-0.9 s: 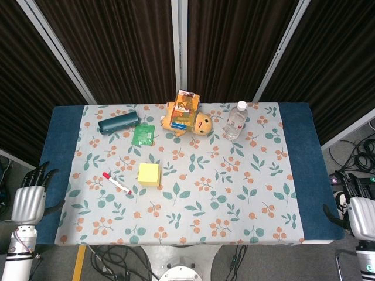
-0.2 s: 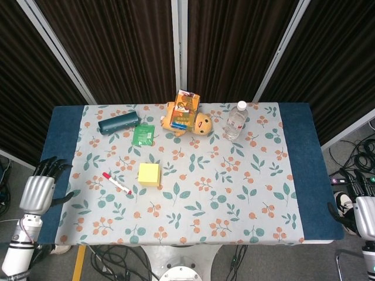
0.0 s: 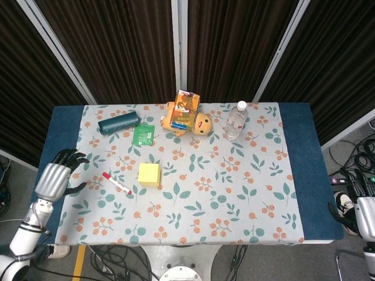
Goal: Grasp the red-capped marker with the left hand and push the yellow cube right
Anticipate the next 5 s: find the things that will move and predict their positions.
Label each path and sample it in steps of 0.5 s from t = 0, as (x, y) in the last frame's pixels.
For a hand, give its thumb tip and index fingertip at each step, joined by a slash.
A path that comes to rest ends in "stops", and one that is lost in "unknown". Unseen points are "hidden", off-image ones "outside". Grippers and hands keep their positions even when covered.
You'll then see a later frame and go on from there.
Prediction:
red-capped white marker: (117, 183) (117, 183) (117, 183) (117, 183) (116, 183) (116, 182) (116, 181) (115, 179) (114, 175) (125, 173) (139, 173)
yellow cube: (149, 174) (149, 174) (149, 174) (149, 174) (149, 174) (149, 174) (149, 174) (149, 174) (149, 174) (154, 175) (165, 175)
left hand: (86, 183)/(89, 161) (114, 191)/(124, 175) (120, 190)/(128, 180) (120, 188)/(125, 180) (119, 188)/(122, 182) (117, 187)/(121, 181) (117, 185)/(121, 179) (116, 182)/(118, 176) (115, 179)/(116, 172) (127, 178)/(129, 171) (141, 177)/(143, 170)
right hand: (329, 203)/(341, 170) (335, 208)/(347, 173) (335, 208)/(348, 175) (338, 209)/(353, 175) (339, 210)/(354, 176) (339, 210)/(354, 176) (338, 210)/(354, 176) (339, 210)/(354, 176) (341, 211)/(358, 177) (344, 214)/(364, 179) (345, 215)/(368, 182)

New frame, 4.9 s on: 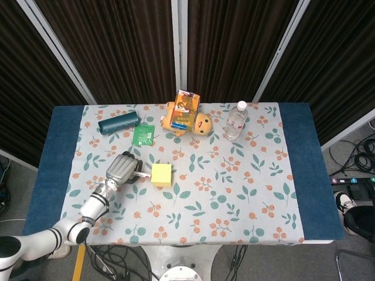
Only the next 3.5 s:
red-capped white marker: (135, 173) (151, 172) (162, 172) (175, 177) (184, 176) (190, 176) (169, 173) (137, 178)
yellow cube: (161, 175) (177, 174) (189, 176) (202, 179) (211, 179) (217, 179) stops
left hand: (137, 177)/(139, 170) (152, 176)/(154, 169) (163, 176)/(166, 169) (175, 181)/(178, 174) (185, 180)/(187, 173) (192, 180)/(194, 173) (169, 177)/(171, 169) (138, 183)/(142, 172)
right hand: (345, 215)/(368, 181) (346, 215)/(369, 183) (349, 214)/(372, 183) (354, 215)/(374, 184) (356, 215)/(374, 186) (359, 217)/(374, 188) (354, 215)/(374, 185) (346, 215)/(369, 183)

